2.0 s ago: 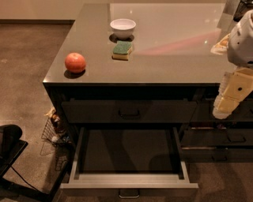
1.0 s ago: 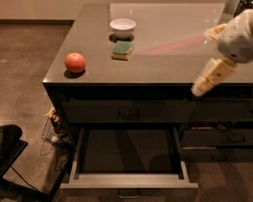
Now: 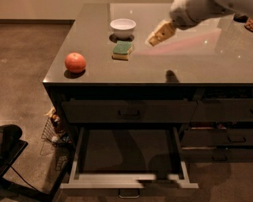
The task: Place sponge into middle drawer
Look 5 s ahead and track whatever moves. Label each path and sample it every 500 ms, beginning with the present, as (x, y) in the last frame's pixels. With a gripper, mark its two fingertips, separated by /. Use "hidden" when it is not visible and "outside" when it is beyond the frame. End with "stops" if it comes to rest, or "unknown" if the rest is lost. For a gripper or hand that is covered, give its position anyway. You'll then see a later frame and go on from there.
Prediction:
robot gripper: (148, 43)/(172, 3) (142, 42)/(168, 4) (133, 37)/(160, 6) (123, 31)/(149, 9) (120, 29)/(147, 10) (121, 29)/(151, 12) (119, 29)/(155, 19) (115, 33)/(151, 26) (112, 39)/(149, 35) (109, 46)/(147, 44) (109, 49)/(141, 48)

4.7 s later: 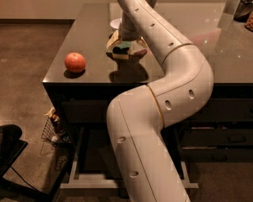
green and yellow sponge: (122, 50) (121, 50) (121, 50) (121, 50) (121, 50) (132, 46) (147, 50) (155, 56) (155, 56) (157, 54) (156, 42)
robot gripper: (108, 48)/(146, 47) (109, 49)/(138, 48) (111, 50)/(131, 49) (111, 50)/(131, 49) (112, 49)/(130, 49) (122, 45)/(140, 43) (135, 49)/(152, 44) (142, 54)/(159, 49) (142, 54)/(160, 49) (144, 53)/(162, 47) (142, 42)/(160, 36)

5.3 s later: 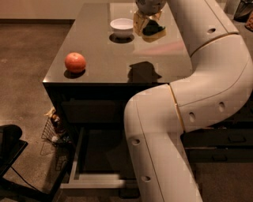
green and yellow sponge: (153, 31) (152, 28) (152, 22) (155, 20) (165, 28) (179, 37) (200, 46) (209, 62) (208, 72) (211, 94) (223, 136)
robot gripper: (139, 32)/(157, 24) (138, 30)/(156, 21) (137, 24)/(156, 15) (140, 22)/(160, 14) (151, 29)/(173, 23) (166, 37)/(190, 33) (186, 46)/(211, 42) (195, 59)/(223, 60) (195, 68)/(221, 72) (198, 86)/(222, 94) (209, 124)/(232, 137)

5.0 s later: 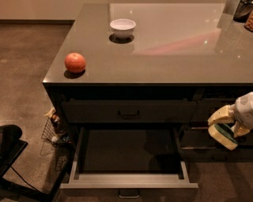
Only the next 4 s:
green and yellow sponge: (223, 136) (219, 138) (205, 147) (190, 156) (179, 160) (168, 165) (164, 166) (157, 160) (149, 154)
robot gripper: (209, 124)/(232, 137) (207, 126)/(228, 139) (194, 136)/(213, 148) (181, 145)/(197, 157) (170, 150)/(186, 161) (159, 154)/(174, 164) (155, 155)/(170, 166) (151, 151)/(173, 168) (147, 146)/(176, 170)

